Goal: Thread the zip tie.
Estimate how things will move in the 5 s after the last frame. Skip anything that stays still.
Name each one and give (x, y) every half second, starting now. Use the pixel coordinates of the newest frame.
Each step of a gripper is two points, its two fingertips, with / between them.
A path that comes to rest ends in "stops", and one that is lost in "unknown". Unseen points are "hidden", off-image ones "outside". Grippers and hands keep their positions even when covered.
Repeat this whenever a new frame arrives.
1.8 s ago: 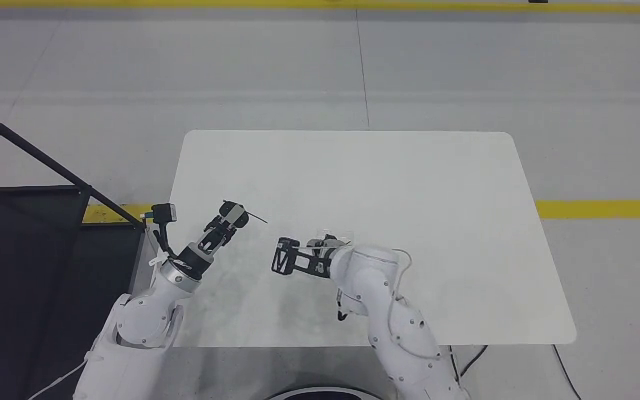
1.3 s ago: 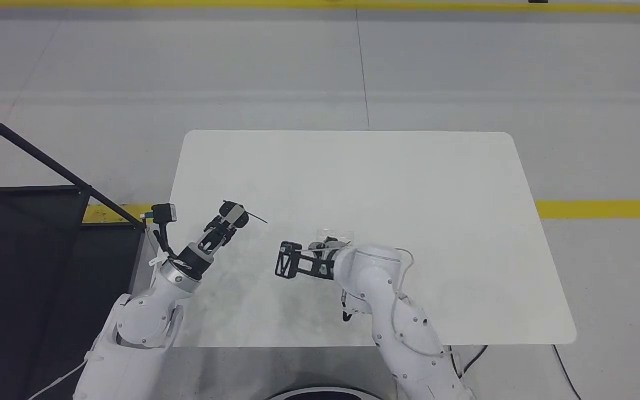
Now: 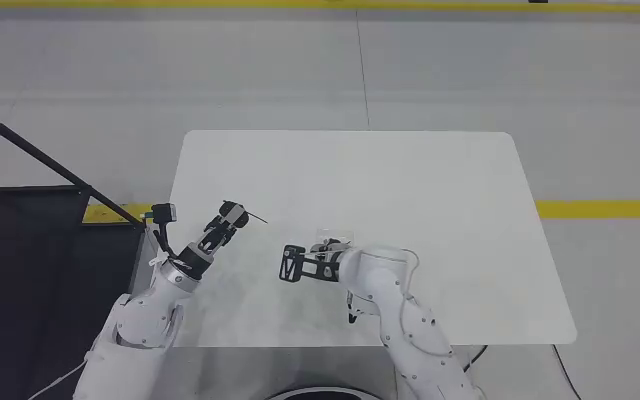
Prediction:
black zip tie: (245, 212) (245, 212) (243, 211) (237, 208) (232, 205) (232, 204) (231, 204) (238, 208) (259, 218) (282, 233) (300, 252)
robot's left gripper: (242, 204)/(242, 204) (242, 204)/(242, 204) (241, 203)/(241, 203) (225, 197)/(225, 197) (227, 197)/(227, 197) (228, 197)/(229, 197) (228, 197)/(228, 197) (232, 199)/(232, 199) (266, 214)/(266, 214) (275, 218)/(275, 218) (302, 243)/(302, 243)
robot's right gripper: (317, 259)/(318, 251) (317, 259)/(319, 251) (311, 260)/(314, 248) (306, 264)/(310, 246) (305, 263)/(309, 244) (307, 260)/(310, 246) (309, 251)/(310, 251) (302, 240)/(302, 240) (302, 265)/(302, 264) (305, 275)/(305, 274) (307, 282)/(307, 282)

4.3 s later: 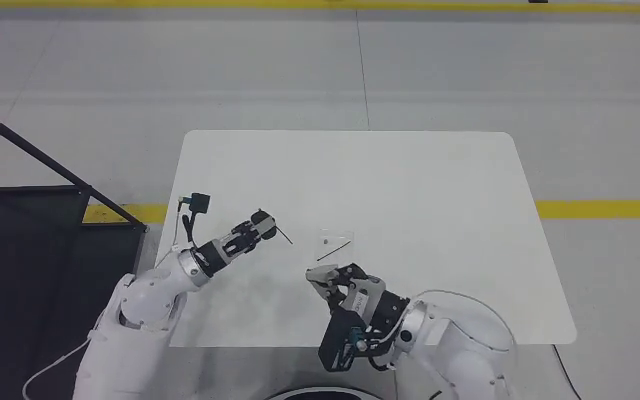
black zip tie: (275, 226) (293, 245) (314, 260) (318, 264) (321, 277) stops
robot's left gripper: (275, 218)/(275, 218) (291, 231)/(292, 231) (317, 252)/(317, 252) (322, 256)/(322, 256) (327, 268)/(327, 269) stops
robot's right gripper: (305, 275)/(305, 274) (301, 276)/(301, 275) (317, 287)/(318, 286) (313, 288)/(314, 287) (305, 275)/(305, 274) (305, 276)/(305, 276) (305, 272)/(306, 272) (306, 270)/(306, 269) (307, 268)/(307, 268) (307, 270)/(307, 270) (304, 274)/(304, 273)

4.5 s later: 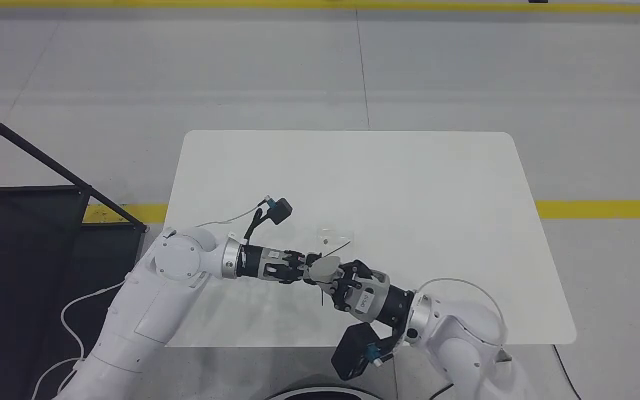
robot's right gripper: (307, 270)/(307, 270) (304, 274)/(304, 273) (300, 287)/(300, 286) (302, 290)/(302, 289) (305, 281)/(306, 281) (308, 275)/(308, 275) (310, 282)/(310, 281) (309, 276)/(310, 275) stops

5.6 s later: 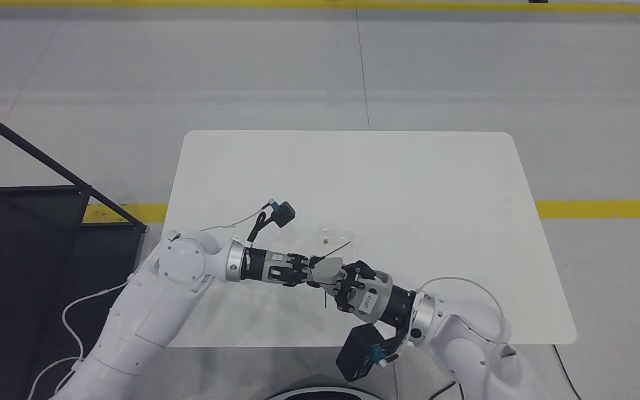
robot's right gripper: (310, 272)/(310, 271) (308, 275)/(308, 274) (305, 285)/(305, 284) (304, 292)/(304, 291) (303, 296)/(303, 295) (304, 297)/(304, 296) (304, 298)/(304, 298) (306, 294)/(306, 293) stops

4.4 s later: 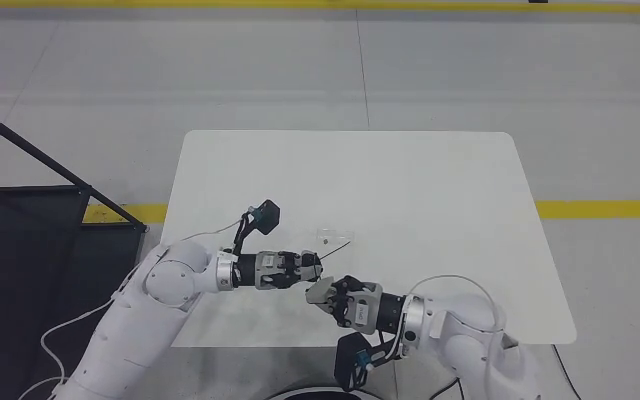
black zip tie: (320, 278) (320, 279) (321, 280) (322, 281) (324, 285) (327, 290) stops
robot's left gripper: (324, 268)/(324, 269) (326, 268)/(326, 269) (325, 271)/(325, 271) (327, 276)/(327, 277) (329, 281)/(329, 281) (331, 286)/(331, 286) stops
robot's right gripper: (306, 295)/(306, 294) (306, 294)/(306, 293) (309, 287)/(309, 287) (313, 277)/(313, 277) (317, 270)/(317, 269) (322, 263)/(322, 262) (329, 253)/(330, 252) (326, 256)/(326, 256) (323, 259)/(323, 258) (315, 270)/(315, 270) (320, 268)/(320, 268)

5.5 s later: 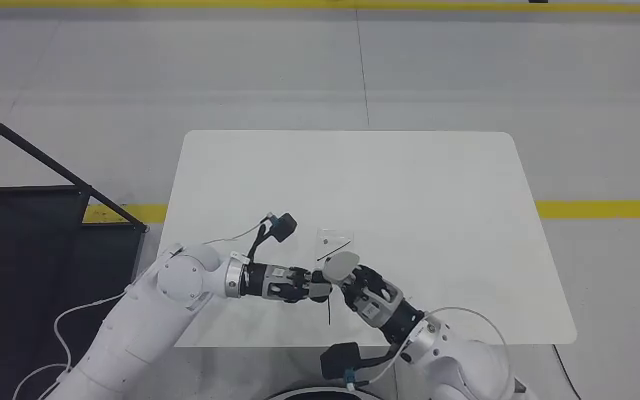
robot's right gripper: (325, 262)/(325, 261) (329, 256)/(330, 256) (328, 258)/(328, 257) (323, 261)/(323, 261) (306, 284)/(306, 284) (305, 294)/(304, 294) (305, 293)/(305, 293) (308, 289)/(308, 289) (315, 282)/(315, 282) (313, 283)/(312, 283) (317, 280)/(317, 279)

